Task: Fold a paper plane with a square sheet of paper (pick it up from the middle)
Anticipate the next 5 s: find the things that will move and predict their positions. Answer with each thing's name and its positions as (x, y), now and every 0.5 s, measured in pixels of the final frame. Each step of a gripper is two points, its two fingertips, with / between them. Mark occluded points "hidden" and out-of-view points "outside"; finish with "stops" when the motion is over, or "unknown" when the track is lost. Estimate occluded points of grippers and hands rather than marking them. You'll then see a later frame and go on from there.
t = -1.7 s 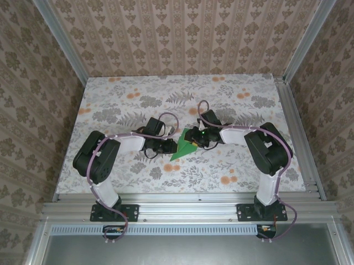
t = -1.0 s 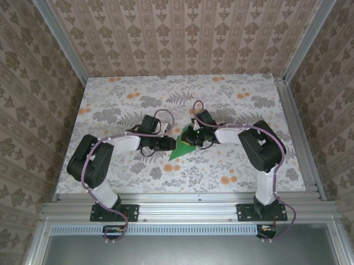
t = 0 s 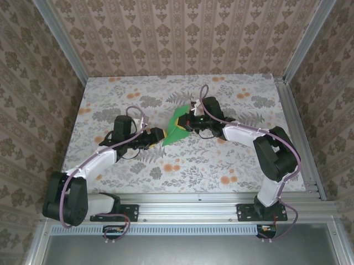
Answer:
green folded paper: (178, 126) (177, 123) (176, 120) (176, 119) (175, 120) (173, 122) (172, 123) (172, 128) (172, 133) (177, 139) (181, 144)
robot's left gripper: (159, 140)/(166, 135) (161, 136)/(167, 130) (163, 139)/(169, 131) (165, 134)/(169, 128) (165, 131)/(168, 128) (166, 132)/(166, 131) (162, 132)/(162, 132) (144, 127)/(144, 127) (157, 138)/(157, 138) (176, 150)/(178, 154) (181, 150)/(190, 160)
robot's right gripper: (175, 124)/(175, 124) (174, 119)/(175, 120) (174, 117)/(174, 117) (173, 117)/(173, 117) (173, 118)/(173, 118) (173, 120)/(173, 120) (174, 119)/(177, 123) (187, 118)/(191, 123) (205, 117)/(210, 122) (211, 118)/(216, 124) (205, 128)/(209, 133)

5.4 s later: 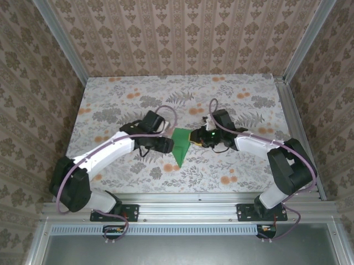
robot's left gripper: (159, 144)/(170, 147) (149, 147)/(160, 146) (152, 145)/(162, 144) (158, 147)/(167, 144) (168, 148)/(177, 145) (173, 146)/(180, 143) (175, 145)/(177, 145) (174, 148)/(174, 147) (174, 147)/(174, 147) (177, 145)/(177, 145) (182, 146)/(182, 146)
robot's right gripper: (188, 139)/(192, 141) (173, 150)/(175, 150) (182, 156)/(182, 156) (183, 156)/(184, 156) (184, 156)/(184, 156) (184, 156)/(185, 156) (184, 155)/(184, 156) (187, 153)/(187, 153) stops

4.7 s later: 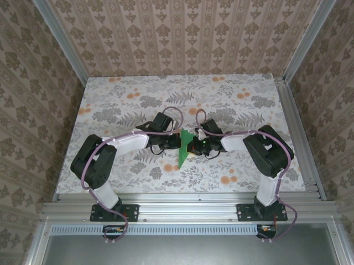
robot's left gripper: (179, 145)/(180, 145) (180, 145)/(181, 145) (176, 145)/(177, 145) (175, 145)/(176, 145) (174, 144)/(177, 144) (175, 143)/(176, 143) (172, 148)/(176, 147) (171, 148)/(176, 148) (173, 148)/(175, 148) (175, 148)/(175, 148) (179, 149)/(180, 149)

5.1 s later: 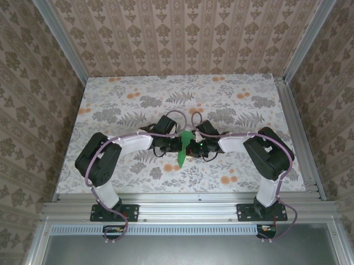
robot's right gripper: (186, 154)/(186, 154) (186, 154)/(186, 154) (187, 153)/(187, 154) (187, 153)/(188, 153) (191, 148)/(192, 149) (189, 148)/(190, 148) (189, 148)/(190, 148) (189, 148)/(190, 148) (189, 148)/(190, 149) (186, 149)/(187, 150) (186, 149)/(187, 150)

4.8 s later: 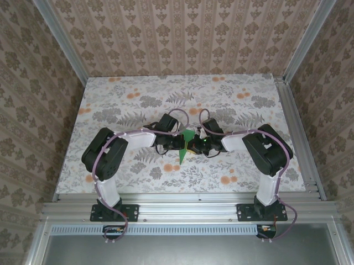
robot's right gripper: (186, 149)/(187, 150) (186, 149)/(187, 150) (186, 149)/(186, 150) (186, 149)/(186, 149) (186, 149)/(186, 149) (186, 149)/(186, 149) (186, 149)/(186, 149) (188, 148)/(188, 149) (192, 144)/(192, 144) (190, 143)/(191, 144) (191, 145)/(193, 147)

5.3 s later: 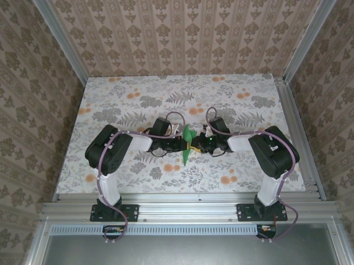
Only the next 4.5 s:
robot's left gripper: (187, 148)/(188, 148) (187, 148)/(188, 148) (185, 148)/(188, 148) (182, 157)/(186, 158) (182, 160)/(185, 161) (182, 161)/(186, 162) (182, 161)/(184, 162) (180, 160)/(182, 161) stops

